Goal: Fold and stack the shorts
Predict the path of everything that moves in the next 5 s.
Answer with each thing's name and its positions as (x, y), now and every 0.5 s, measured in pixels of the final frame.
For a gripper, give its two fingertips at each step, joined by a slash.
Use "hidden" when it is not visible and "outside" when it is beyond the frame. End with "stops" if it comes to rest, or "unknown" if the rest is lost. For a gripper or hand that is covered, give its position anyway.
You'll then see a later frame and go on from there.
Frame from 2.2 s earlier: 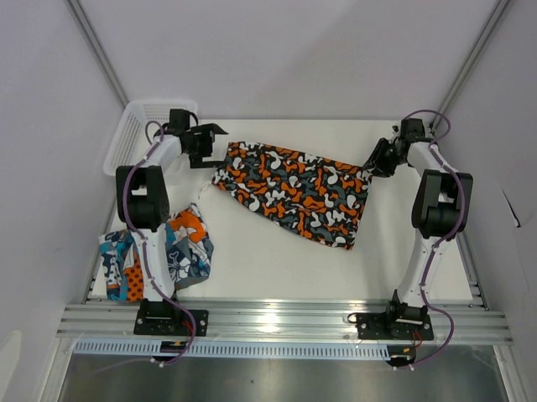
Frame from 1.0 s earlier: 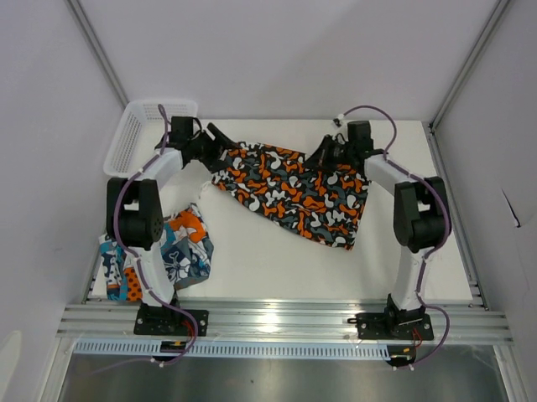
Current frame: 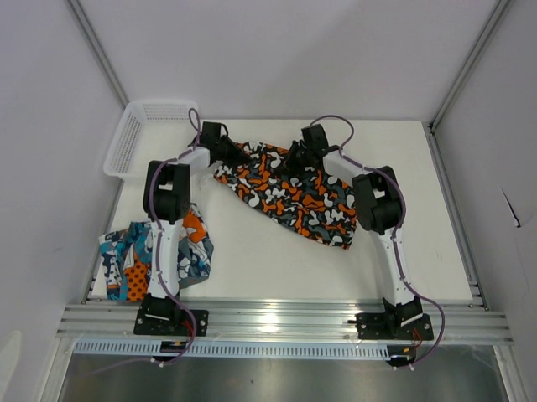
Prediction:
orange camouflage shorts: (297, 193) (297, 199) (297, 201) (297, 201) (299, 202) (300, 202) (300, 202) (300, 202) (301, 202) (303, 202) (309, 202)
robot's left gripper: (251, 161)/(251, 160) (241, 185)/(241, 184) (233, 185)/(244, 176) (221, 189)/(231, 181) (215, 200)/(226, 192) (213, 206)/(225, 196) (217, 200)/(231, 188) (214, 198)/(228, 187) (220, 196)/(234, 185) (224, 195)/(237, 185) (231, 201)/(242, 193)
robot's right gripper: (275, 172)/(275, 172) (282, 193)/(282, 193) (293, 202)/(293, 202) (238, 213)/(238, 213) (243, 223)/(243, 223) (257, 219)/(257, 219) (251, 214)/(258, 215) (240, 189)/(247, 191) (246, 199)/(253, 202) stops

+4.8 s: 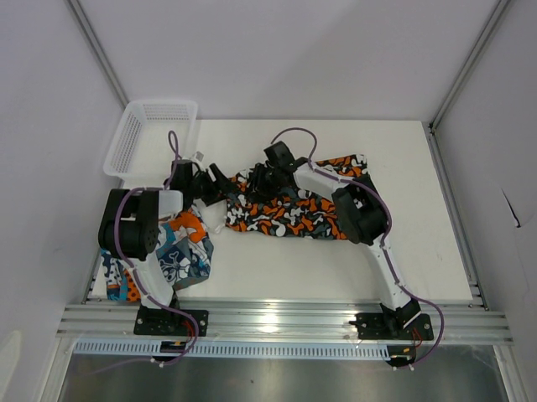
orange camouflage shorts: (305, 203) (315, 202) (324, 202) (324, 202) (324, 202) (324, 202) (324, 202) (325, 202) (326, 201) stops
robot's left gripper: (227, 196)/(239, 188) (232, 208)/(244, 201) (216, 215)/(230, 205) (213, 221)/(227, 209) (214, 226)/(228, 215) stops
robot's right gripper: (246, 198)/(254, 201) (254, 208)/(263, 210) (260, 207)/(281, 209) (252, 238)/(273, 223) (260, 246)/(275, 219) (268, 255)/(272, 227) (258, 256)/(260, 230) (252, 246)/(253, 231) (254, 244)/(257, 222) (259, 245)/(262, 225) (263, 234)/(263, 233)

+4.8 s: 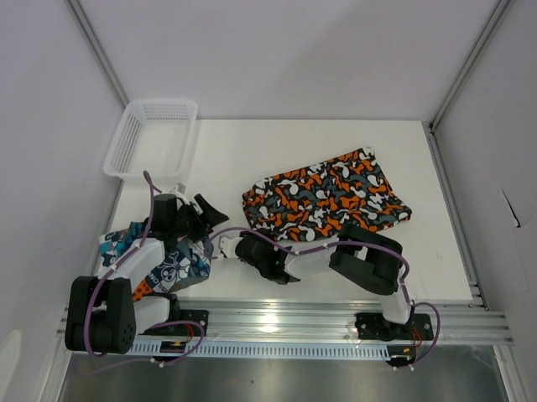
orange camouflage shorts: (328, 199) (330, 198) (331, 198) (331, 198) (331, 198) (330, 198) (329, 198) (315, 204) (305, 207) stops
robot's left gripper: (213, 229)/(227, 218) (216, 228)/(229, 216) (234, 236)/(249, 221) (245, 230)/(257, 213) (254, 233)/(264, 213) (261, 221)/(264, 212) (262, 212)/(262, 212) (248, 212)/(248, 212) (232, 216)/(232, 216) stops
robot's right gripper: (261, 237)/(262, 228) (267, 236)/(267, 236) (268, 228)/(268, 228) (267, 229)/(267, 229) (267, 229)/(267, 229) (265, 231)/(265, 231) (258, 248)/(266, 229) (290, 201)/(301, 197) (345, 196)/(358, 199) (362, 200)/(375, 204) (372, 220)/(379, 222)

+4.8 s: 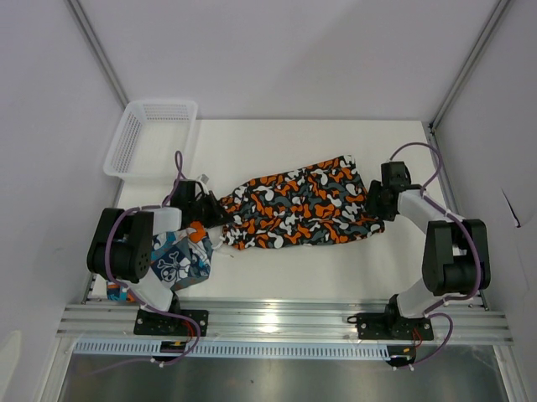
orange camouflage shorts: (303, 207) (304, 208) (304, 210) (305, 210) (303, 210) (290, 210) (277, 211) (266, 222) (266, 226) stops
robot's left gripper: (233, 219)/(233, 219) (233, 219)/(233, 219) (229, 220)/(229, 220) (229, 220)/(229, 220) (229, 217)/(229, 217) (223, 210)/(223, 210) (219, 194)/(219, 194) (222, 189)/(222, 189) (232, 182)/(232, 182) (232, 180)/(232, 180) (236, 184)/(236, 184)
robot's right gripper: (366, 212)/(379, 216) (374, 223)/(374, 223) (383, 230)/(383, 230) (378, 214)/(390, 219) (338, 194)/(338, 194) (293, 221)/(293, 221) (271, 230)/(271, 230) (244, 241)/(244, 241) (237, 240)/(238, 240) (246, 211)/(250, 211) (283, 208)/(284, 208)

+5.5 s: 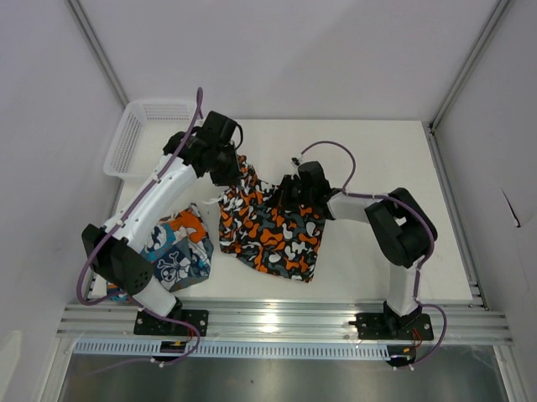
orange camouflage shorts: (269, 227) (272, 229) (275, 231) (278, 230) (280, 231) (282, 231) stops
robot's left gripper: (239, 182)/(239, 182) (247, 182)/(247, 182) (258, 191)/(258, 191) (265, 191)/(265, 191) (282, 203)/(282, 203) (297, 216)/(297, 216) (304, 229)/(304, 229) (300, 227)/(318, 227) (300, 223)/(321, 223) (286, 234)/(304, 235) (296, 243)/(309, 245)
robot's right gripper: (267, 204)/(267, 204) (260, 193)/(260, 193) (255, 187)/(255, 187) (297, 171)/(299, 172) (316, 216)/(318, 216) (314, 224)/(315, 225) (317, 225)/(318, 225) (328, 226)/(330, 228) (335, 217)/(344, 226) (316, 211)/(322, 214) (303, 212)/(304, 212)

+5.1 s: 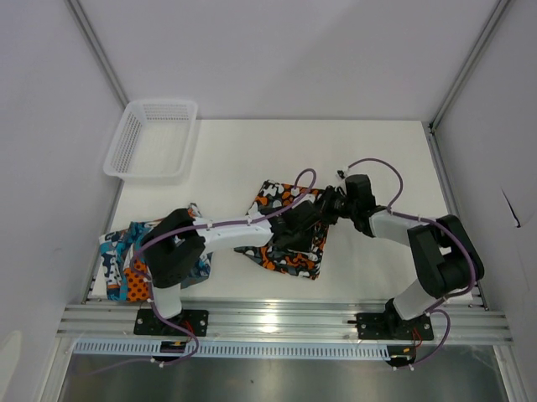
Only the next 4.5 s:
robot's left gripper: (298, 245)/(309, 247) (300, 250)/(311, 253) (291, 233)/(311, 238) (243, 225)/(261, 223) (246, 241)/(256, 240) (262, 259)/(268, 259) (292, 272)/(310, 273) (239, 208)/(260, 204) (234, 210)/(254, 209) (242, 215)/(259, 214)
robot's right gripper: (303, 213)/(303, 214) (315, 220)/(315, 220) (317, 208)/(319, 210) (290, 210)/(311, 219) (309, 234)/(310, 234) (314, 221)/(314, 221) (309, 180)/(323, 183) (319, 215)/(344, 226) (310, 247)/(334, 261) (321, 246)/(324, 248)

